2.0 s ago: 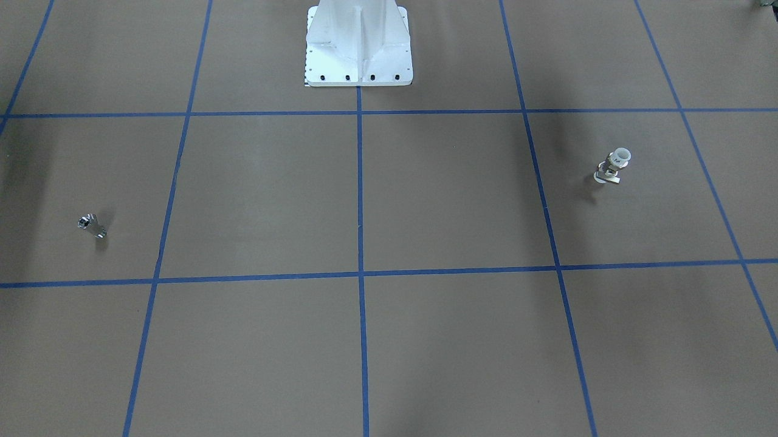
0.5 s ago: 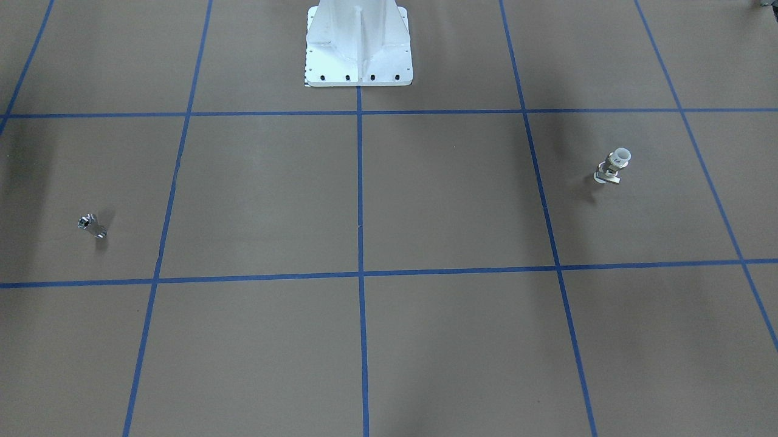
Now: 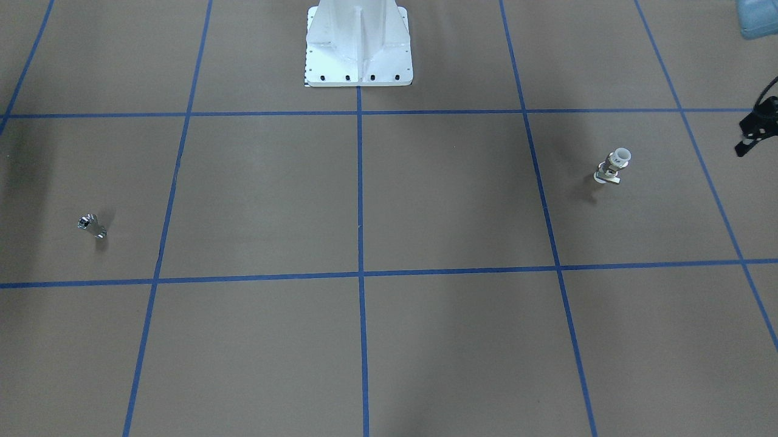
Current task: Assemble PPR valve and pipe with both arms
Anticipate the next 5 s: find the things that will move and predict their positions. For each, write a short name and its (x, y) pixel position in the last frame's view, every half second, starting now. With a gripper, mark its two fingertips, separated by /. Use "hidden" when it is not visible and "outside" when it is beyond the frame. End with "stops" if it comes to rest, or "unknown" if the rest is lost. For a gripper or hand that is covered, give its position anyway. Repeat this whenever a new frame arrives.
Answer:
white PPR valve: (611, 166) (611, 166) (611, 166) (611, 166) (611, 166) (611, 166) (610, 165) (609, 164) (607, 163) (531, 185) (450, 209)
robot's left gripper: outside/(738, 154) (679, 160)/(633, 155) (647, 161)/(603, 154) (650, 165)/(607, 159) (646, 168)/(604, 162) (644, 169)/(602, 163) (639, 169)/(602, 163) (627, 167)/(602, 163) (619, 158)/(598, 155) (590, 149)/(567, 148) (475, 187)/(450, 188)

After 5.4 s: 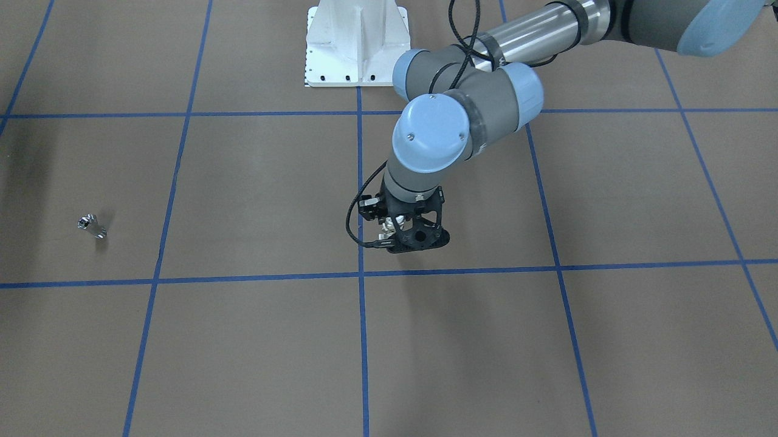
white PPR valve: (389, 227) (377, 227) (365, 226) stops
robot's left gripper: (402, 216)/(378, 219) (375, 217)/(353, 219) (372, 218)/(349, 220) (376, 215)/(339, 217) (382, 215)/(336, 216) (477, 205)/(427, 208) (684, 229)/(626, 236) outside/(756, 237) outside outside/(762, 252) (769, 237)/(717, 245)
robot's right gripper: outside outside outside outside outside outside outside (18, 180)/outside (79, 186)/(20, 198) (98, 186)/(40, 197) (113, 197)/(58, 207)

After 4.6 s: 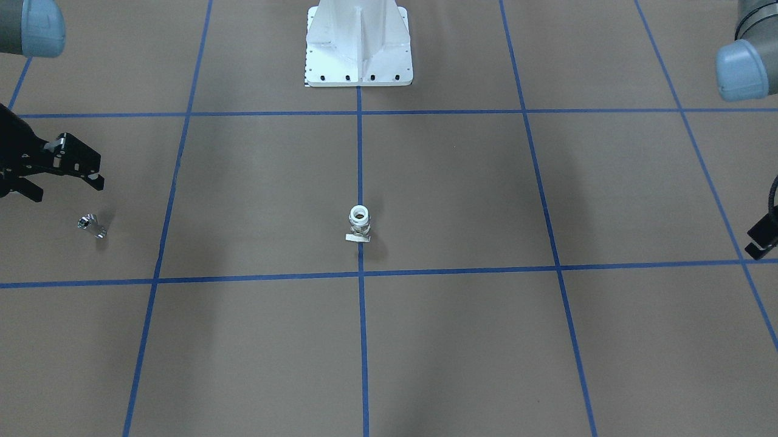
robot's left gripper: outside/(754, 254) (767, 236)/(714, 242) (741, 232)/(687, 234) (722, 233)/(669, 232) (710, 231)/(656, 229) (699, 231)/(645, 228) (690, 231)/(637, 228) (683, 232)/(630, 228) (680, 232)/(627, 227) (672, 232)/(620, 227) (671, 232)/(618, 227)
robot's right gripper: (101, 187)/(44, 197) (112, 198)/(58, 208) (97, 206)/(44, 216) (96, 216)/(44, 226) (93, 228)/(44, 239) (109, 223)/(62, 235) (115, 221)/(72, 232) (113, 222)/(77, 231) stops

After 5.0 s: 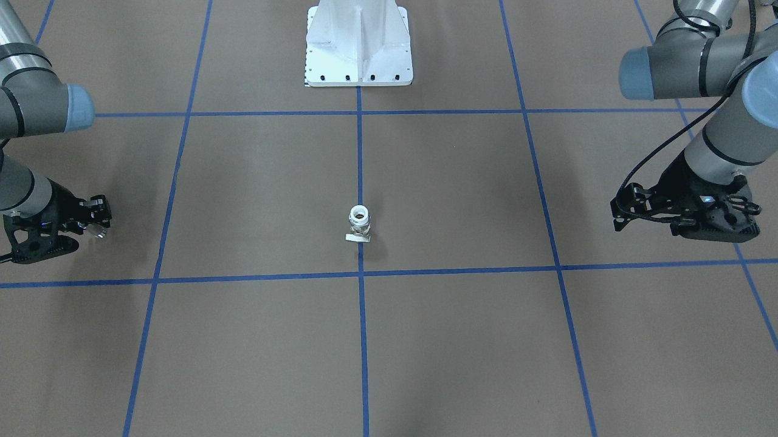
small metal pipe fitting: (91, 226) (91, 226) (94, 231) (123, 236) (202, 220) (280, 205) hidden hidden hidden hidden hidden
robot's left gripper: (671, 232)/(619, 227) (668, 232)/(615, 228) (666, 232)/(614, 228) (669, 230)/(616, 225) (691, 226)/(638, 217) (702, 220)/(651, 210) stops
robot's right gripper: (108, 224)/(82, 230) (100, 227)/(85, 231) (99, 232)/(84, 236) (127, 245)/(110, 247) (185, 233)/(168, 233) (281, 203)/(265, 202) (350, 199)/(336, 197) (366, 195)/(351, 194) (366, 203)/(352, 202) stops

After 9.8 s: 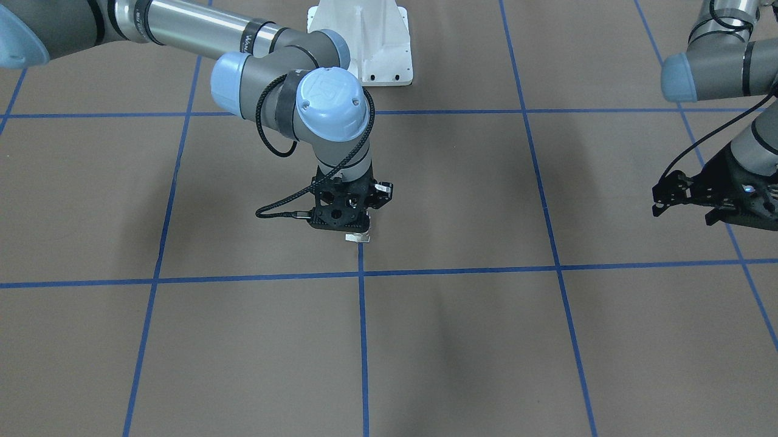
robot's left gripper: (706, 222)/(657, 213) (706, 222)/(657, 213) (706, 223)/(656, 214) (707, 222)/(658, 212) (735, 213)/(684, 202) outside/(769, 191) outside stops
robot's right gripper: (363, 212)/(349, 211) (375, 211)/(339, 208) (381, 209)/(334, 206) (341, 182)/(288, 178) (154, 186)/(90, 187) outside outside outside outside outside outside

